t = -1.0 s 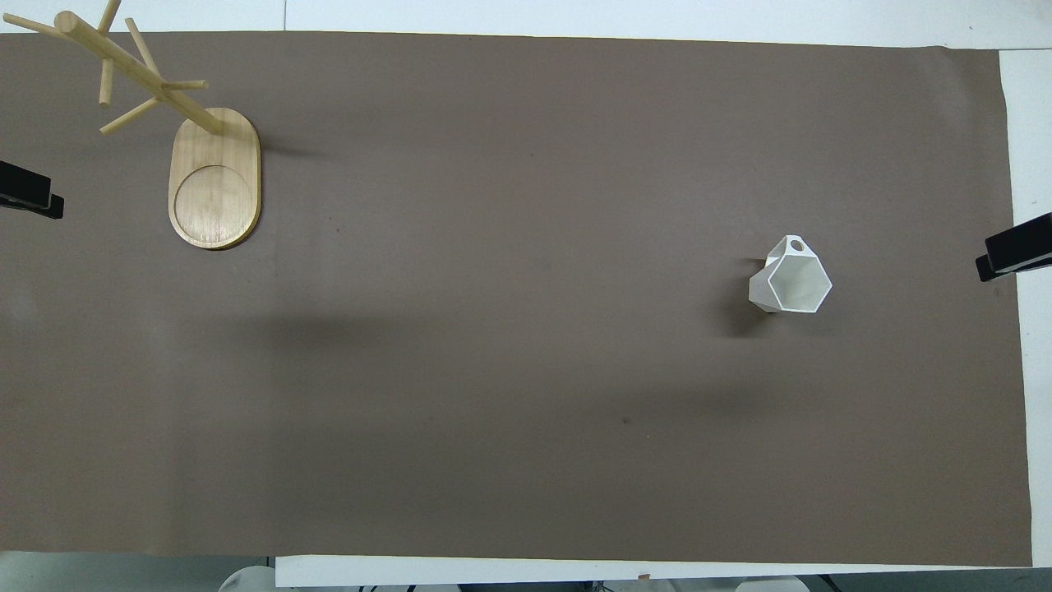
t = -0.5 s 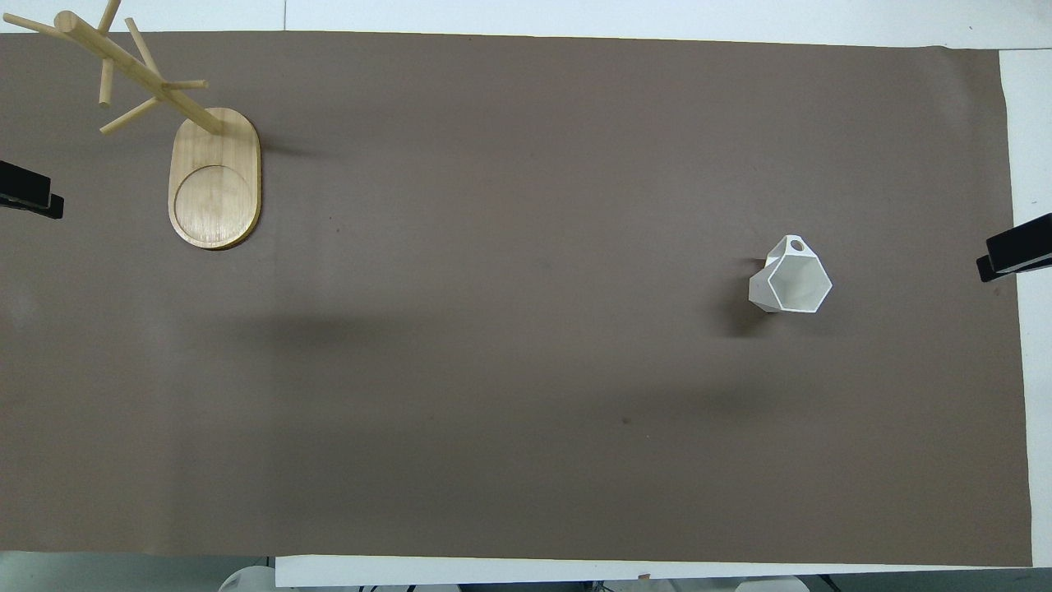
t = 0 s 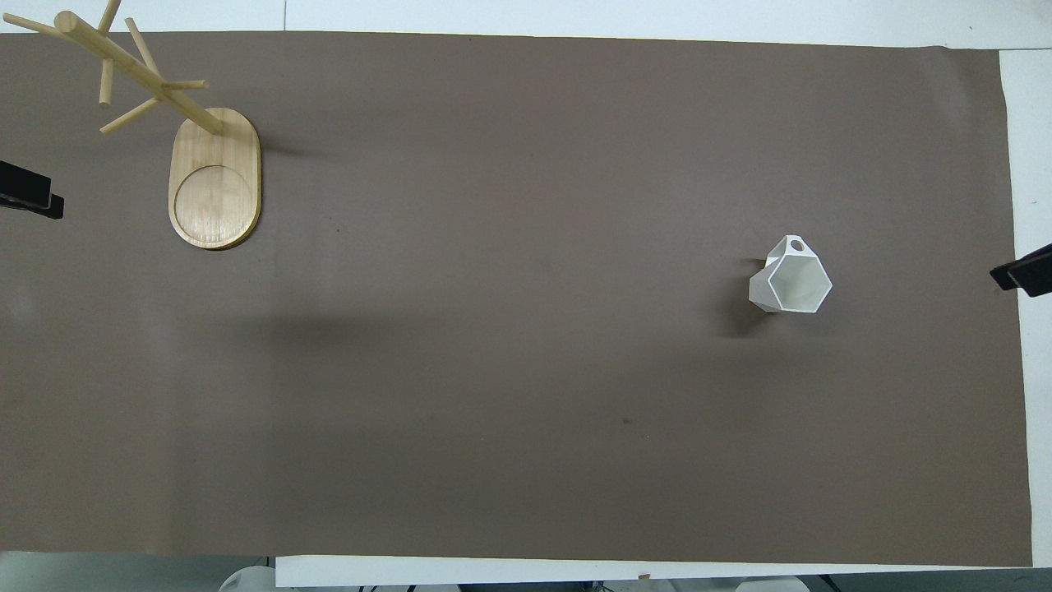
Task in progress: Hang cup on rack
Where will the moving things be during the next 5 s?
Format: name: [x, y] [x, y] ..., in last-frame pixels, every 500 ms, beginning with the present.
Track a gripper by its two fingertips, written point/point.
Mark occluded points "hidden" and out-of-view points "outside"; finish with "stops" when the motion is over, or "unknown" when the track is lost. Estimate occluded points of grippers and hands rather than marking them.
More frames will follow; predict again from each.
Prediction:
white faceted cup: [791, 278] [791, 278] [791, 278] [791, 278] [791, 278] [791, 278] [786, 278] [769, 278] [628, 219] [491, 217] [485, 220]
robot's left gripper: [44, 210]/outside [44, 210]/outside [44, 210]/outside [44, 210]/outside [44, 210]/outside [44, 210]/outside [44, 210]/outside [44, 210]/outside [121, 210]/[32, 206] [403, 230]/[320, 254] [473, 218]/[397, 251]
robot's right gripper: outside/[1002, 277] [1011, 211]/[1004, 272] [886, 243]/[890, 302] [807, 263]/[814, 322] [800, 255]/[801, 314] [783, 259]/[784, 317] [763, 265]/[764, 323] [737, 266]/[741, 313] [595, 207]/[594, 258] [485, 205]/[473, 262] [482, 207]/[469, 263]

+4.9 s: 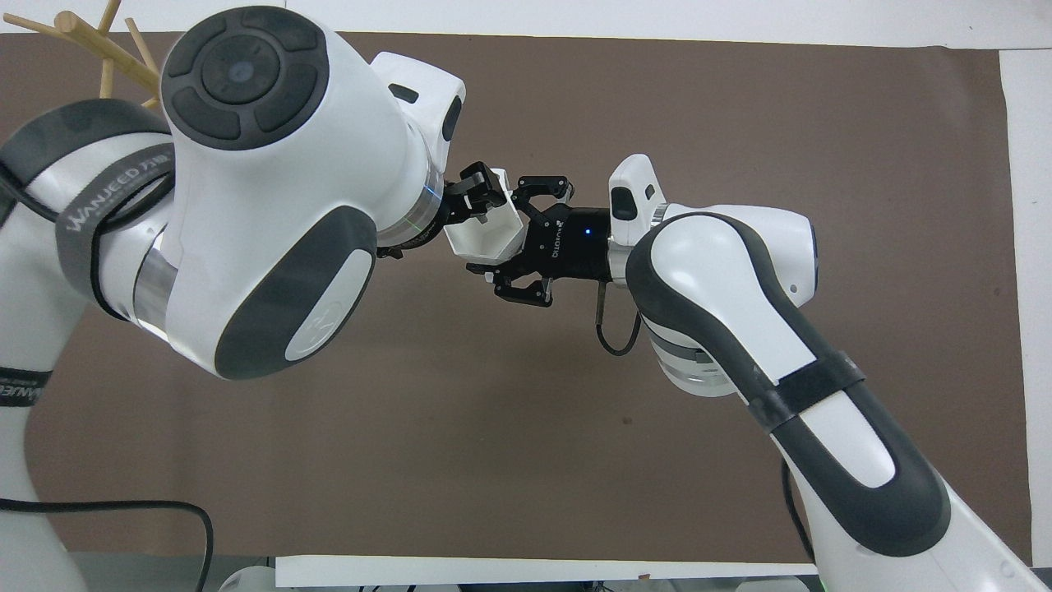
white faceted cup: [485, 220] [487, 220] [485, 223] [451, 189] [375, 136] [305, 128] [263, 122] [236, 111] [215, 111] [205, 114] [205, 115]
robot's left gripper: [470, 215]/[393, 249] [476, 249]/[428, 267] [461, 251]/[451, 255] [412, 203]/[409, 204] [326, 145]/[323, 147] [257, 163]/[255, 165] [226, 155]/[224, 157] [207, 145]/[206, 148] [188, 147]/[187, 149] [189, 137]/[167, 174] [131, 209]/[74, 248]
robot's right gripper: [482, 208]/[468, 264] [482, 208]/[469, 264] [482, 209]/[468, 264] [540, 184]/[530, 255] [781, 211]/[785, 278] [947, 206]/[935, 274] outside/[1005, 288] outside/[1001, 287] outside/[975, 281] outside/[979, 281] outside/[986, 281]

